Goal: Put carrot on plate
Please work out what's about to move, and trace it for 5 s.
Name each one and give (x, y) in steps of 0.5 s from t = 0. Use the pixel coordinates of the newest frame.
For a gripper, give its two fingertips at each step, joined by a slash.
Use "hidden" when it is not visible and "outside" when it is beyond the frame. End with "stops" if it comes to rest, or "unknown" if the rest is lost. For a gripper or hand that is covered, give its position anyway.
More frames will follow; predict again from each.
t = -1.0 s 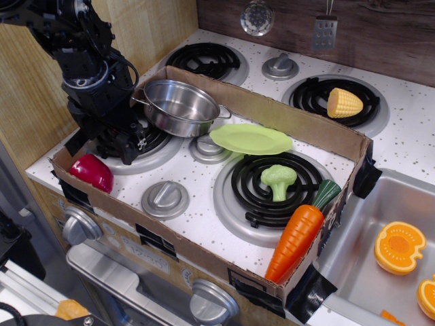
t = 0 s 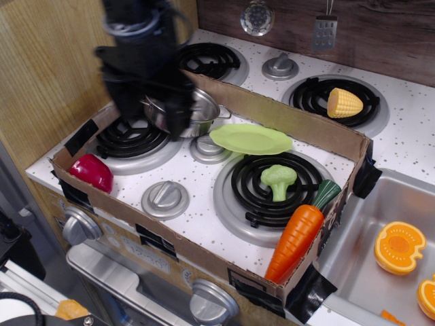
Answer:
orange toy carrot: (300, 232) (300, 232) (300, 232) (300, 232) (300, 232) (301, 228) (285, 221) (253, 183) (229, 122) (254, 124) (247, 126)
black robot gripper: (130, 121)/(176, 139) (183, 147)/(234, 154) (233, 179)/(283, 177) (259, 197)/(309, 202) (288, 213)/(333, 219) (304, 205)/(333, 215) (288, 198)/(315, 208) (250, 162)/(278, 170) (230, 103)/(257, 113) (259, 110)/(281, 121) (260, 117)/(280, 128)

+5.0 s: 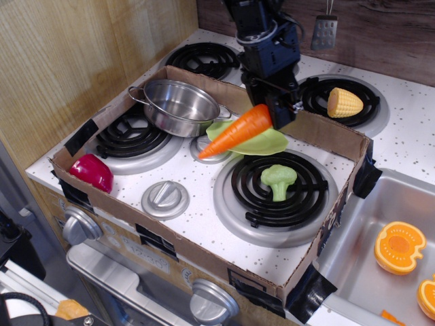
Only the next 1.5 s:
orange toy carrot: (247, 126) (235, 110) (245, 128) (246, 128)
black robot gripper: (260, 117)/(280, 128) (246, 96)/(266, 110) (251, 94)/(287, 121) (253, 62)/(288, 98)

